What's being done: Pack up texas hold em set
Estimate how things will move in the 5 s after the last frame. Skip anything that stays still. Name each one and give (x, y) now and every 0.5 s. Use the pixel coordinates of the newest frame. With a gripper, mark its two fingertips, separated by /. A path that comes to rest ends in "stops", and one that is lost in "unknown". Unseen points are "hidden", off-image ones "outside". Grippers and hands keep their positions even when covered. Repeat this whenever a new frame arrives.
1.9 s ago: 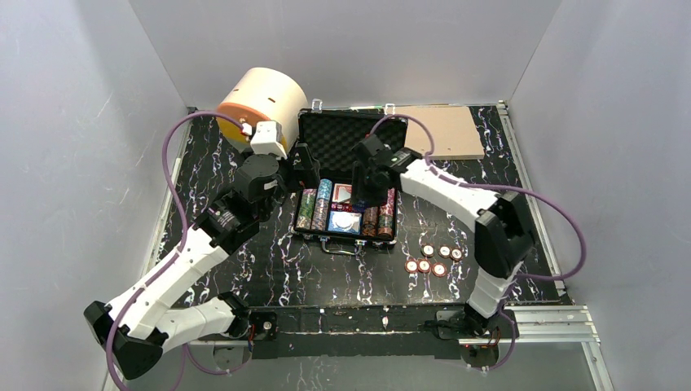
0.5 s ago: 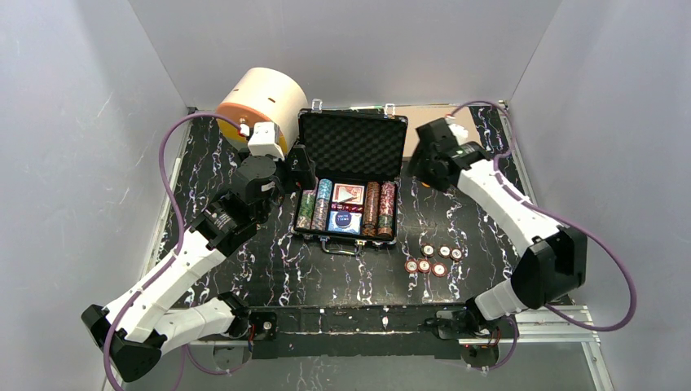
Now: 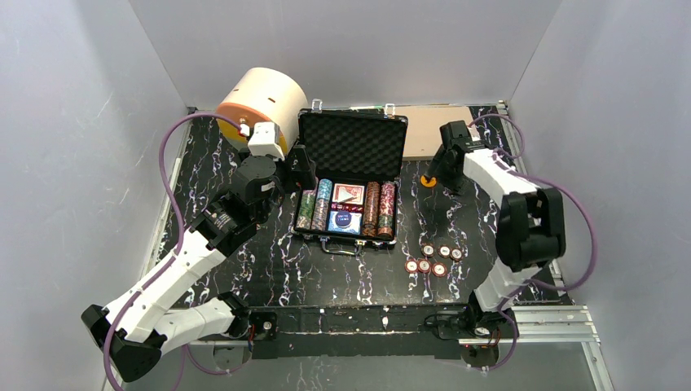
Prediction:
orange round button: (428, 181) (428, 181) (429, 180) (430, 182) (432, 188) (433, 195) (416, 197) (382, 195) (349, 193) stops
robot's right gripper: (430, 180)/(450, 192) (423, 174)/(443, 183) (423, 176)/(442, 183) (423, 177)/(438, 183) (422, 180)/(439, 185) (425, 181)/(439, 185) (421, 196)/(437, 202) (355, 194)/(372, 196) (340, 191)/(356, 192) (337, 189)/(360, 189) (403, 191)/(429, 202)

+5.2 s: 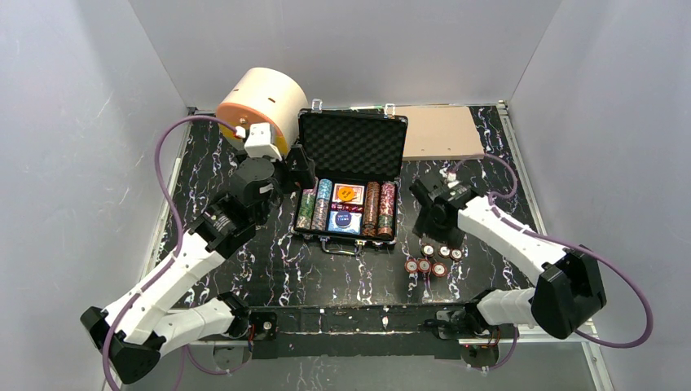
red and white poker chip: (439, 270) (439, 270) (439, 270) (437, 268) (437, 268) (436, 266) (432, 259) (426, 261) stops
robot's left gripper: (281, 165)/(313, 160) (295, 167)/(326, 163) (291, 167)/(323, 164) (286, 166)/(318, 162) (289, 167)/(321, 163) (290, 167)/(321, 163) (290, 167)/(321, 163) (289, 167)/(321, 163) (292, 168)/(323, 164) stops
robot's right gripper: (423, 235)/(447, 246) (436, 263)/(456, 276) (433, 260)/(449, 273) (433, 260)/(445, 271) (432, 259)/(445, 271) (433, 261)/(445, 270) (428, 252)/(440, 261) (420, 254)/(432, 263) (416, 254)/(437, 267) stops

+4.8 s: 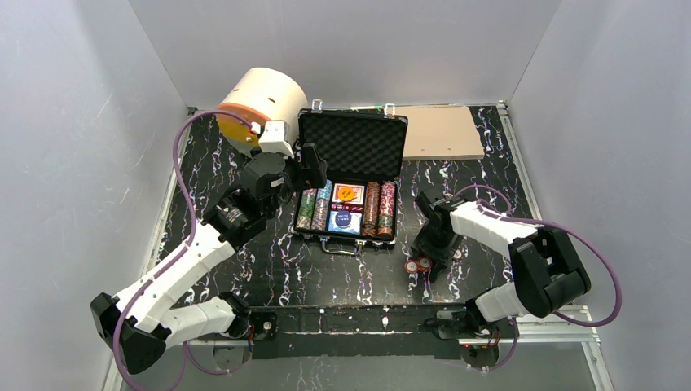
robot's left gripper: (294, 164)/(325, 161) (296, 165)/(327, 162) (297, 167)/(328, 164) (297, 167)/(328, 165) (296, 170)/(328, 167) (296, 169)/(328, 167) (300, 171)/(331, 169) (311, 196)/(338, 191) (319, 239)/(339, 235) (334, 260)/(354, 258) (355, 272)/(378, 273)
robot's right gripper: (416, 258)/(434, 269) (415, 260)/(427, 269) (412, 259)/(425, 267) (406, 261)/(419, 268) (405, 265)/(421, 272) (400, 263)/(422, 270) (401, 264)/(420, 270) (400, 263)/(420, 270) (404, 265)/(420, 271) stops

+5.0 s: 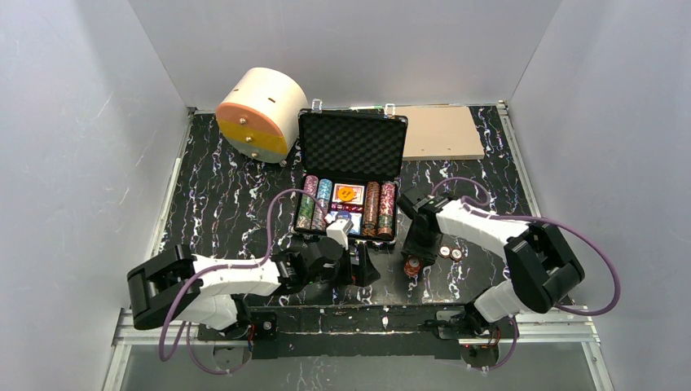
red and white poker chip: (413, 262) (414, 254) (412, 254) (410, 253) (407, 251) (401, 237) (389, 232) hidden hidden hidden hidden
red and white poker chip: (413, 265) (414, 256) (412, 255) (410, 254) (407, 252) (401, 238) (389, 234) hidden hidden hidden hidden
robot's left gripper: (357, 272)/(380, 274) (375, 266)/(398, 268) (393, 256)/(410, 251) (406, 251)/(408, 250) (406, 252)/(407, 251) (399, 240)/(400, 240) (381, 238)/(381, 238) (391, 241)/(391, 242) (386, 242)/(386, 242) (392, 229)/(392, 230) (388, 234)/(388, 235)
robot's right gripper: (408, 260)/(422, 266) (408, 250)/(421, 257) (402, 249)/(415, 257) (400, 247)/(413, 256) (400, 237)/(422, 253) (420, 216)/(442, 232) (425, 222)/(447, 239) (426, 226)/(448, 244) (430, 230)/(453, 248) (432, 232)/(455, 250) (432, 236)/(456, 252)

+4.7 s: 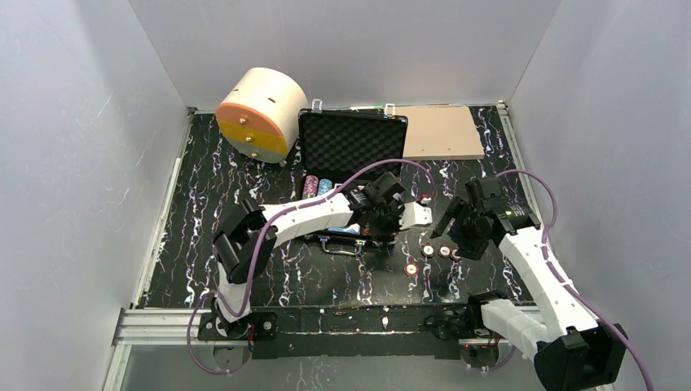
red and white poker chip: (411, 269) (411, 269) (411, 269) (411, 269) (411, 269) (411, 269) (411, 269) (410, 270) (410, 270) (408, 267) (404, 250)
robot's left gripper: (390, 234)/(390, 235) (386, 233)/(387, 234) (387, 234)/(387, 235) (384, 226)/(386, 236) (380, 200)/(387, 217) (348, 183)/(376, 199) (344, 194)/(372, 206) (345, 203)/(372, 214) (345, 208)/(372, 219) (345, 227)/(369, 237) (365, 235)/(385, 242)
robot's right gripper: (432, 235)/(456, 252) (431, 234)/(455, 251) (431, 237)/(455, 253) (428, 236)/(451, 252) (424, 238)/(444, 253) (411, 264)/(434, 276) (403, 261)/(425, 271) (404, 262)/(421, 270) (406, 267)/(420, 274) (405, 265)/(418, 271) (401, 237)/(412, 247)

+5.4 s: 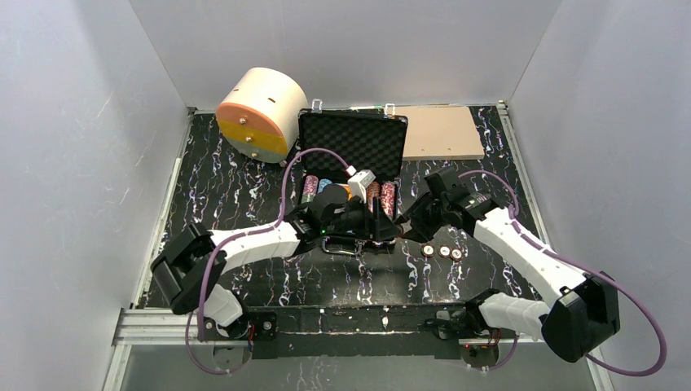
robot's left gripper: (390, 230)/(400, 231) (396, 227)/(396, 227) (387, 234)/(387, 234) (384, 242)/(384, 242) (388, 235)/(388, 235) (384, 231)/(385, 233) (383, 225)/(385, 232) (385, 230)/(387, 237) (385, 235)/(385, 235) (391, 237)/(391, 237) (393, 238)/(393, 239)
robot's right gripper: (394, 223)/(402, 235) (392, 218)/(400, 230) (412, 213)/(427, 234) (423, 221)/(438, 242) (424, 222)/(440, 242) (424, 223)/(440, 243) stops

